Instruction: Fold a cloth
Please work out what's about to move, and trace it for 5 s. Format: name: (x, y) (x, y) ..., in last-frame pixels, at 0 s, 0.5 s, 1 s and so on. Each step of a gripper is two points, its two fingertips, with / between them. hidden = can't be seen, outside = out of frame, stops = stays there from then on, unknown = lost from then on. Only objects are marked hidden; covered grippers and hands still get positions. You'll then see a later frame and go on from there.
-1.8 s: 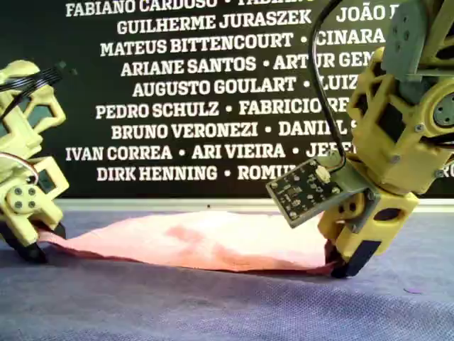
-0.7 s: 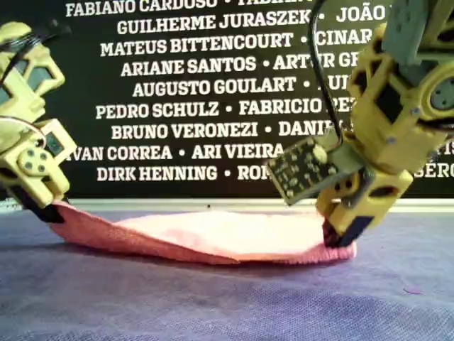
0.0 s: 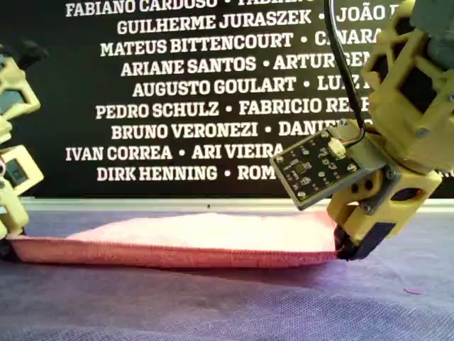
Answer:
pink cloth: (199, 242) (199, 241) (197, 240) (193, 234) (201, 225) (206, 218) (207, 218) (207, 223) (207, 228) stops
left gripper: (14, 259)/(21, 246) (17, 251)/(24, 237) (22, 246)/(29, 232) (52, 223)/(58, 212) (102, 215)/(106, 207) (120, 199)/(125, 193) (126, 205)/(131, 198) (126, 205)/(135, 199) (110, 185)/(118, 179) (54, 119)/(66, 106) (6, 65)/(24, 44)
right gripper: (345, 258)/(339, 251) (347, 253)/(340, 246) (345, 247)/(339, 240) (331, 218)/(326, 213) (311, 199)/(307, 196) (310, 191)/(306, 188) (307, 203)/(303, 199) (316, 203)/(307, 197) (351, 175)/(338, 165) (396, 104)/(383, 87) (407, 60)/(397, 40)

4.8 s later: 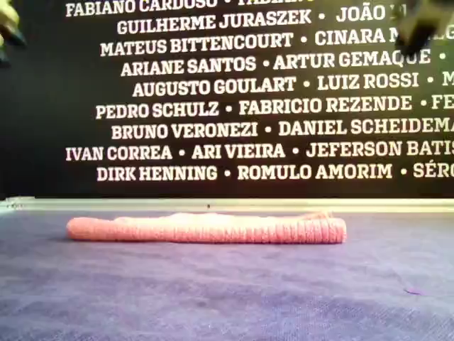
left gripper: (6, 65)/(24, 44) outside outside outside outside outside outside outside outside (38, 244)/(60, 222) (72, 224)/(90, 204)
right gripper: (407, 60)/(397, 40) outside outside outside outside outside outside outside (392, 219)/(377, 188) (375, 247)/(360, 221) (351, 229)/(340, 207)

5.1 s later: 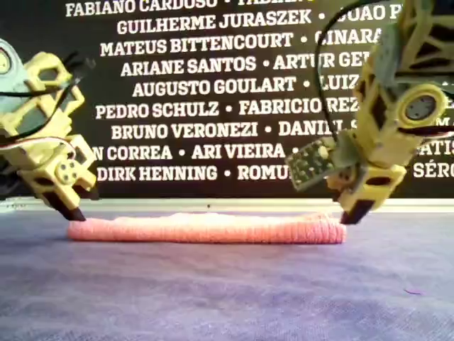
pink cloth: (207, 228) (207, 228) (207, 227) (207, 227) (208, 224) (208, 218) (208, 225) (208, 235) (207, 246) stops
left gripper: (80, 220)/(97, 199) (83, 233)/(99, 212) (92, 240)/(109, 220) (96, 240)/(110, 222) (96, 232)/(106, 217) (93, 219)/(99, 207) (76, 228)/(86, 216) (57, 244)/(70, 229) (37, 259)/(55, 242) (8, 199)/(33, 176) outside
right gripper: (346, 223)/(336, 201) (336, 248)/(324, 225) (331, 243)/(319, 222) (331, 243)/(320, 227) (334, 235)/(326, 223) (341, 222)/(335, 214) (354, 230)/(347, 221) (368, 244)/(359, 231) (383, 257)/(372, 241) (396, 198)/(375, 171) (407, 203)/(389, 161)

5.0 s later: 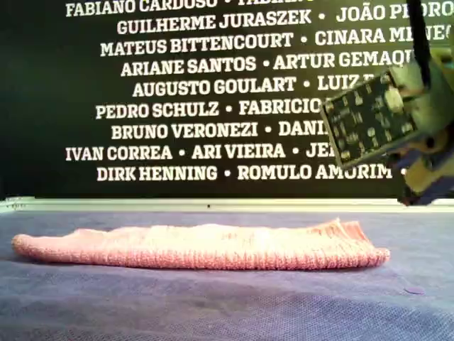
pink cloth: (207, 247) (207, 247) (207, 247) (207, 247) (207, 247) (207, 247) (207, 247) (207, 247) (205, 247) (201, 244) (178, 234)
right gripper: (407, 203)/(389, 161) (407, 217)/(392, 174) (409, 260)/(392, 220) (391, 256)/(375, 225) (384, 264)/(368, 237) (381, 268)/(366, 243) (377, 268)/(363, 244) (380, 271)/(367, 249) (375, 267)/(366, 253) (341, 249)/(335, 240) (196, 186)/(191, 181)

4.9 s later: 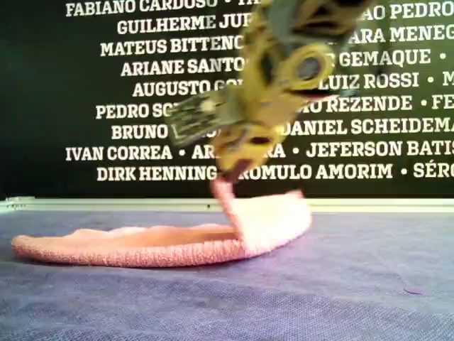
pink cloth: (188, 235) (136, 227) (133, 234) stops
right gripper: (226, 182)/(221, 178) (74, 201)/(70, 196) (74, 251)/(65, 238) (80, 150)/(60, 124) (116, 71)/(103, 44) outside outside outside (438, 150)/(421, 133) (438, 114)/(422, 97) outside

